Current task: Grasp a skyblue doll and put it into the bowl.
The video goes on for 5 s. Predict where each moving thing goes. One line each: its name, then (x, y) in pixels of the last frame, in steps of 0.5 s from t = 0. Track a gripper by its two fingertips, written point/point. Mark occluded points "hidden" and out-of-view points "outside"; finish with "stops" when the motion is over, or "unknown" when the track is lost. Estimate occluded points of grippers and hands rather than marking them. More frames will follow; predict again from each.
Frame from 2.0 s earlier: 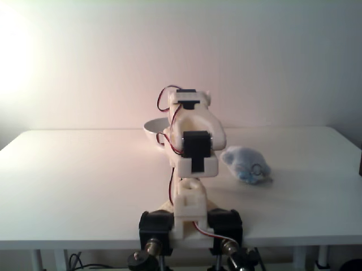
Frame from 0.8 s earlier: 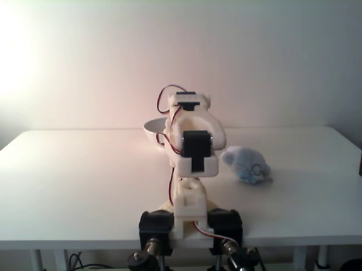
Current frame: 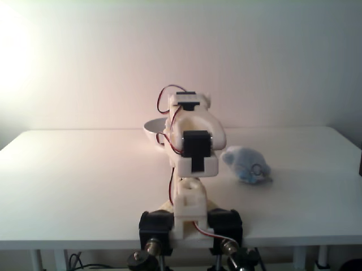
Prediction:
white robot gripper: (181, 168)/(187, 168) (181, 168)/(187, 168) (183, 163)/(189, 163) (191, 147)/(198, 148) (207, 132)/(215, 133) (225, 124)/(233, 126) (219, 113)/(249, 120) (237, 119)/(266, 128) (232, 131)/(263, 141) (225, 143)/(259, 155) (216, 143)/(259, 161)

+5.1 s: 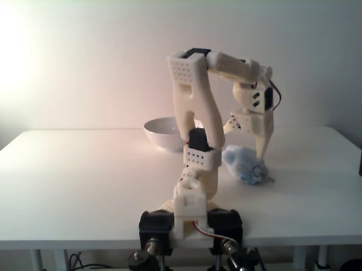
sky-blue plush doll: (244, 164) (239, 164) (241, 164) (244, 163) (248, 147) (243, 113) (221, 77) (196, 66) (183, 78) (174, 94) (173, 103)
white robot gripper: (213, 142)/(260, 161) (217, 154)/(261, 174) (228, 161)/(257, 170) (236, 163)/(256, 167) (243, 147)/(259, 148) (239, 112)/(254, 111) (218, 75)/(232, 74) (193, 65)/(206, 63) (178, 77)/(191, 76) (168, 95)/(182, 94) (166, 103)/(180, 103)

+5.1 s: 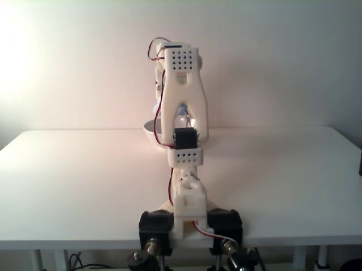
sky-blue plush doll: (173, 104) (170, 108) (169, 124) stops
white robot gripper: (166, 104)/(180, 104) (147, 98)/(184, 104) (141, 91)/(186, 103) (143, 86)/(187, 99) (156, 69)/(187, 77) (169, 53)/(188, 55) (173, 76)/(188, 77) (176, 109)/(188, 110) (178, 136)/(188, 137) stops

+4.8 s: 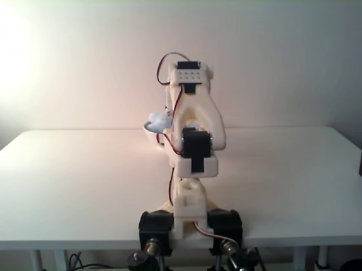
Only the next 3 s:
white robot gripper: (178, 138)/(188, 139) (178, 137)/(188, 138) (178, 140)/(188, 141) (178, 146)/(188, 147) stops

